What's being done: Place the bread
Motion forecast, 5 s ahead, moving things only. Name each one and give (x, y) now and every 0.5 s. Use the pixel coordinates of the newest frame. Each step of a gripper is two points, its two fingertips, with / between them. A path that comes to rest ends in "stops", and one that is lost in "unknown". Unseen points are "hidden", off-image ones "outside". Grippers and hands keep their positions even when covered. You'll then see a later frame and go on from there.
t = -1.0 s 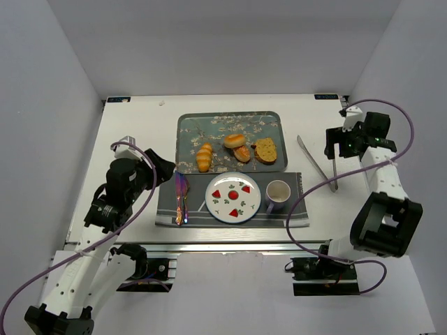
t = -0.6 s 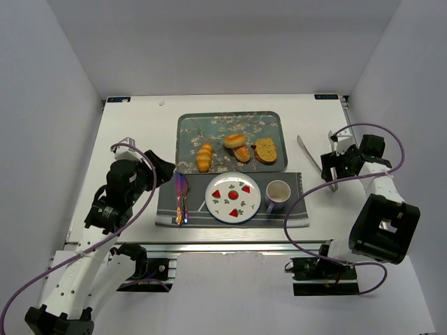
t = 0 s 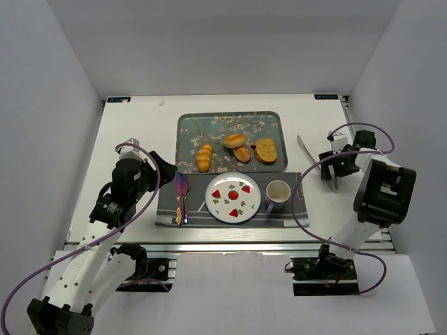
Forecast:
metal tongs: (323, 163) (321, 154) (315, 132) (267, 136) (250, 142) (253, 146) (252, 147) (248, 153) (247, 193) (249, 196) (270, 177)
golden bagel: (235, 141) (235, 141) (235, 141) (235, 141) (235, 141) (234, 141) (231, 141) (222, 148) (223, 194) (225, 205) (225, 206)
robot's left gripper: (159, 173)/(175, 166) (159, 174)/(175, 166) (158, 174)/(174, 167) (156, 175)/(172, 168) (155, 177)/(171, 169) (155, 177)/(170, 169) (156, 176)/(172, 168) (163, 176)/(180, 169) (168, 177)/(185, 171) stops
robot's right gripper: (322, 177)/(340, 172) (322, 169)/(330, 166) (320, 145)/(321, 144) (269, 143)/(273, 137) (260, 150)/(264, 140) (263, 152)/(267, 141) (264, 150)/(266, 144) (266, 167)/(267, 159) (266, 197)/(265, 190) (268, 201)/(267, 187) (272, 185)/(273, 181)

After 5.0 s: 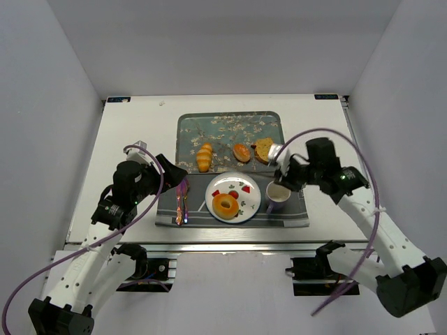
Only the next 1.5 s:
metal tongs: (272, 175) (318, 152) (322, 165) (323, 168)
robot's right gripper: (274, 180)/(276, 177) (326, 165)/(329, 164) (319, 179)/(335, 179) (333, 150)/(355, 146)

